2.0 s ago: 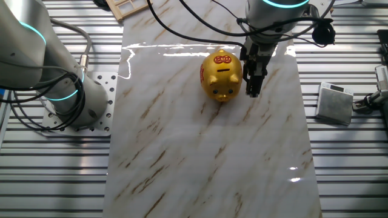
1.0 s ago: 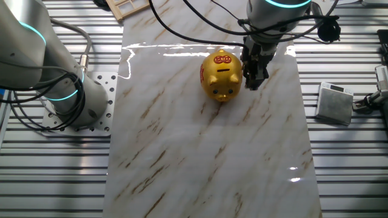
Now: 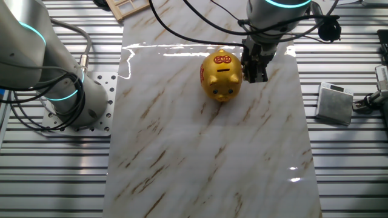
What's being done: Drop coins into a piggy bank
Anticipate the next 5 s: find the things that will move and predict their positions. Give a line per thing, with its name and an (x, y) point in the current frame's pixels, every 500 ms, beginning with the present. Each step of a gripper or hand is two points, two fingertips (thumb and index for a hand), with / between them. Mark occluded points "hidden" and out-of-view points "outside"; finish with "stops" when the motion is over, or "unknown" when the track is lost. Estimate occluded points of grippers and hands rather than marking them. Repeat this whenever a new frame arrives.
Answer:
black robot hand: (245, 75)/(246, 80) (245, 76)/(246, 81) (244, 76)/(247, 82) (245, 77)/(248, 82) (245, 77)/(248, 82) (245, 77)/(248, 82) (245, 77)/(248, 82) (245, 77)/(248, 82) (245, 77)/(248, 82) (246, 74)/(250, 79) (250, 66)/(253, 71)
gripper: (246, 78)/(246, 78) (246, 78)/(246, 78) (246, 79)/(246, 79) (247, 79)/(247, 79) (246, 79)/(246, 79) (246, 79)/(246, 79) (246, 79)/(246, 79) (246, 79)/(246, 79) (246, 79)/(246, 79) (246, 79)/(246, 79) (249, 70)/(249, 70)

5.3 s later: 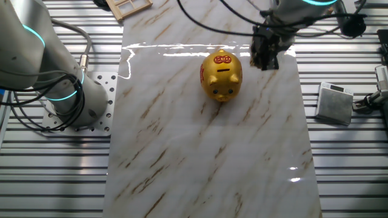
black robot hand: (252, 62)/(256, 67) (257, 48)/(261, 52) (262, 36)/(266, 40) (262, 34)/(266, 38) (262, 33)/(266, 37) (262, 32)/(266, 36) (264, 30)/(267, 34) (269, 25)/(273, 30) (272, 25)/(276, 29) stops
gripper: (254, 62)/(254, 62) (263, 46)/(263, 46) (262, 39)/(262, 39) (262, 36)/(262, 36) (262, 36)/(262, 36) (262, 36)/(262, 36) (263, 35)/(263, 35) (270, 29)/(270, 29) (273, 29)/(273, 29) stops

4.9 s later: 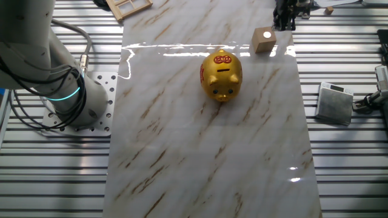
black robot hand: (273, 26)/(278, 30) (273, 27)/(278, 30) (273, 26)/(278, 30) (273, 25)/(278, 31) (272, 21)/(278, 34) (270, 20)/(277, 37) (268, 24)/(275, 40) (268, 28)/(274, 41) (267, 31)/(274, 41) stops
gripper: (273, 31)/(273, 31) (273, 31)/(273, 31) (274, 31)/(274, 31) (271, 29)/(272, 33) (271, 22)/(274, 35) (270, 23)/(274, 38) (267, 26)/(272, 41) (268, 32)/(271, 42) stops

